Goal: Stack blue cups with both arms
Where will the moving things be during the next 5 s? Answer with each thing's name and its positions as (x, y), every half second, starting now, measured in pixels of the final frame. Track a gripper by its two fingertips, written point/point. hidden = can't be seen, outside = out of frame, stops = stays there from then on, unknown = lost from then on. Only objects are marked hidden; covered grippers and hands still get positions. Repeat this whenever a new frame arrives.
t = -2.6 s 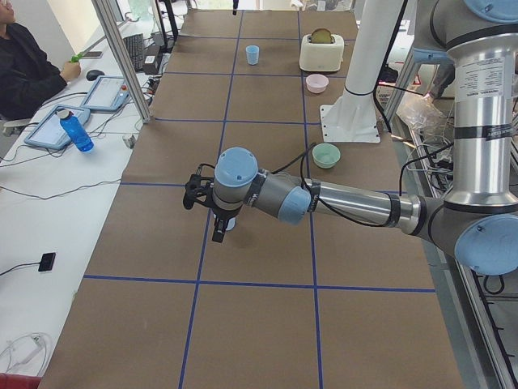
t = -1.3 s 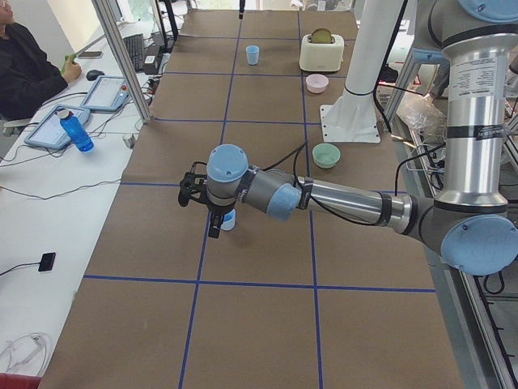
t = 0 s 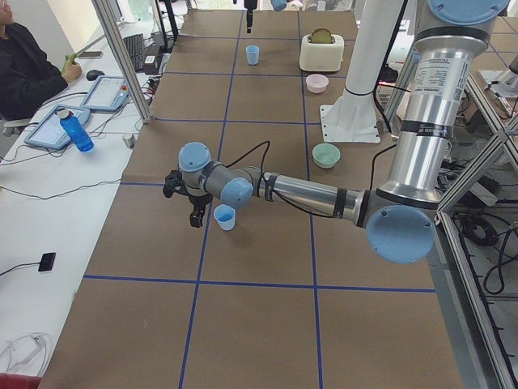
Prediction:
light blue cup: (225, 217) (225, 217) (225, 217) (225, 217) (225, 217) (225, 217) (225, 217) (225, 217) (225, 217) (224, 210) (221, 185)
robot's left gripper: (199, 224)/(207, 202) (202, 233)/(211, 211) (206, 233)/(214, 212) (209, 233)/(216, 212) (210, 233)/(218, 212) (213, 235)/(221, 214) (215, 236)/(223, 216) (217, 235)/(223, 218) (220, 228)/(222, 224) (221, 220)/(222, 220) (218, 192)/(218, 191)

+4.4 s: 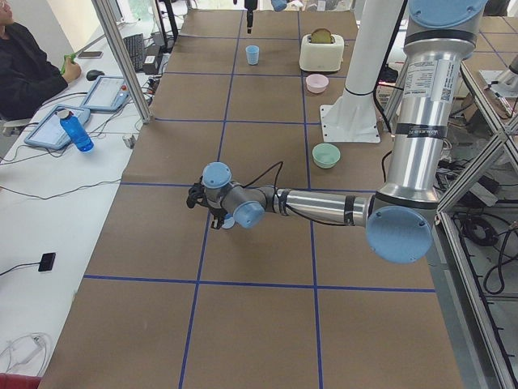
light blue cup: (225, 216) (221, 190) (225, 166) (230, 143) (235, 121) (239, 116) (244, 112) (249, 110) (253, 110) (258, 110) (260, 111)
light blue cup: (253, 55) (253, 55) (253, 55) (253, 55) (253, 55) (253, 55) (253, 55) (251, 55) (248, 55) (242, 54) (234, 52)
robot's left gripper: (221, 223)/(222, 222) (219, 199)/(219, 198) (220, 165)/(220, 164) (230, 141)/(230, 140) (240, 126)/(240, 125) (245, 117)/(245, 117) (246, 117)/(246, 116) (247, 116)/(246, 116) (254, 114)/(254, 114) (259, 115)/(259, 115) (262, 116)/(262, 115)
robot's right gripper: (248, 34)/(248, 28) (249, 37)/(249, 30) (251, 44)/(250, 37) (251, 47)/(250, 40) (251, 49)/(250, 41) (251, 49)/(250, 42) (253, 52)/(251, 45) (252, 52)/(252, 50) (248, 51)/(248, 51) (239, 48)/(239, 48) (233, 46)/(233, 46)

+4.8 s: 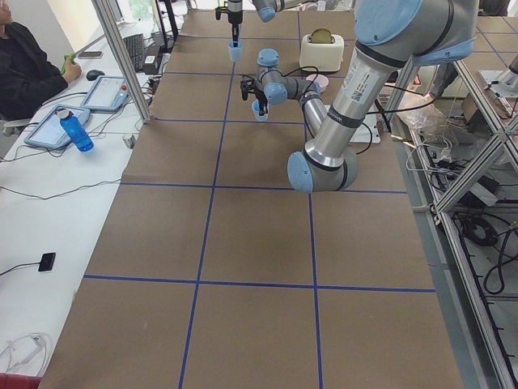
light blue cup: (235, 52) (234, 51) (233, 50) (233, 50) (233, 50) hidden hidden (247, 80) (250, 84) (256, 91) (261, 96)
robot's left gripper: (261, 116)/(261, 115) (263, 117)/(263, 117) (264, 118)/(264, 118) (264, 120)/(264, 116) (265, 118)/(264, 105) (255, 117)/(255, 101) (234, 131)/(238, 113) (223, 153)/(229, 134) (218, 169)/(225, 149) (215, 175)/(222, 154) (214, 177)/(221, 155)
robot's right gripper: (234, 47)/(234, 46) (233, 46)/(233, 45) (233, 46)/(233, 46) (233, 46)/(233, 46) (233, 45)/(233, 45) (234, 45)/(234, 45) (240, 63)/(240, 62) (246, 74)/(246, 74) (253, 83)/(253, 83) (260, 91)/(260, 90) (262, 92)/(263, 92)

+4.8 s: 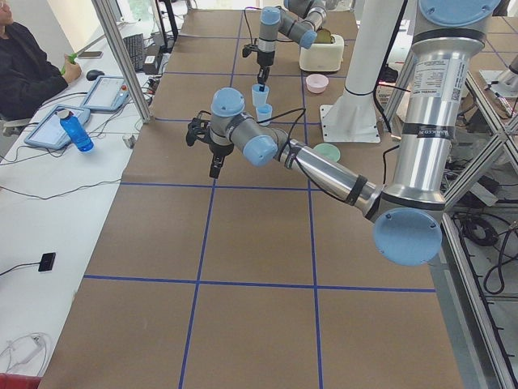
light blue cup: (260, 96) (262, 97) (265, 99) (265, 99) (265, 99) (265, 101) (266, 103) (265, 106) (264, 112) stops
robot's left gripper: (214, 176)/(221, 155) (214, 177)/(221, 155) (214, 177)/(221, 155) (214, 177)/(221, 156) (214, 177)/(221, 156) (214, 177)/(221, 156) (214, 178)/(221, 157) (214, 178)/(221, 157) (214, 178)/(220, 157) (212, 184)/(220, 162) (206, 209)/(216, 186)
robot's right gripper: (262, 92)/(262, 92) (264, 94)/(264, 93) (266, 95)/(266, 95) (266, 96)/(266, 95) (265, 95)/(265, 95) (265, 95)/(265, 95) (266, 97)/(266, 96) (268, 100)/(270, 95) (260, 93)/(264, 86) (240, 67)/(242, 60) (232, 41)/(233, 34)

